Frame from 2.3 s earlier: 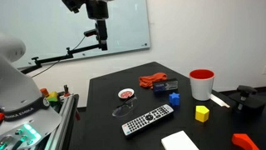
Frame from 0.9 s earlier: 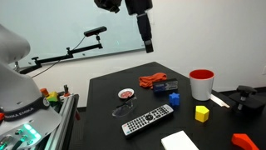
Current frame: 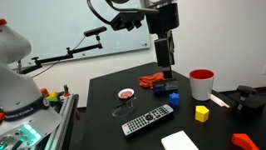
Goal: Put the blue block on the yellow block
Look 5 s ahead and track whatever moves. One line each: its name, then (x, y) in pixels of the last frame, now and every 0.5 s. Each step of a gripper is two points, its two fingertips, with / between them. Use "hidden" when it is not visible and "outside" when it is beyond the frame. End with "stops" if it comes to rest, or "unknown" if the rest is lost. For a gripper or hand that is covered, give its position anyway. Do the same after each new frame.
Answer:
blue star-shaped block: (174, 99) (174, 99) (174, 99) (174, 99) (174, 99) (174, 99) (174, 99) (174, 99) (175, 98) (186, 90) (191, 92)
gripper: (169, 78)/(171, 66) (168, 79)/(171, 67) (175, 85)/(173, 72) (175, 94)/(172, 81) (176, 95)/(172, 82) (176, 101)/(171, 88) (179, 104)/(173, 90) (179, 101)/(176, 94) (180, 100)/(178, 95) (192, 88)/(189, 83) (201, 96)/(197, 89)

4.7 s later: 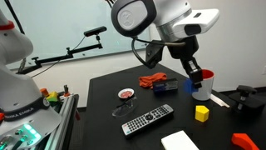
blue star-shaped block: (191, 86) (192, 97) (194, 102) (202, 104) (206, 106) (206, 104) (204, 102) stops
gripper: (198, 88)/(195, 82) (199, 100)/(196, 94) (201, 105)/(198, 99) (210, 108)/(206, 101) (214, 110)/(209, 103) (214, 107)/(209, 101) (211, 105)/(207, 99) stops

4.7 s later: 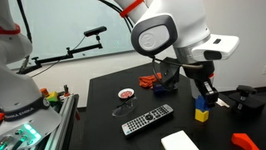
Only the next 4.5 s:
gripper: (211, 107)/(206, 100) (210, 107)/(206, 101) (210, 108)/(206, 101) (209, 109)/(205, 102) (209, 109)/(205, 102) (209, 108)/(205, 101) (210, 108)/(206, 101) (212, 110)/(204, 97) (209, 82)/(198, 68) (164, 48)/(156, 41)

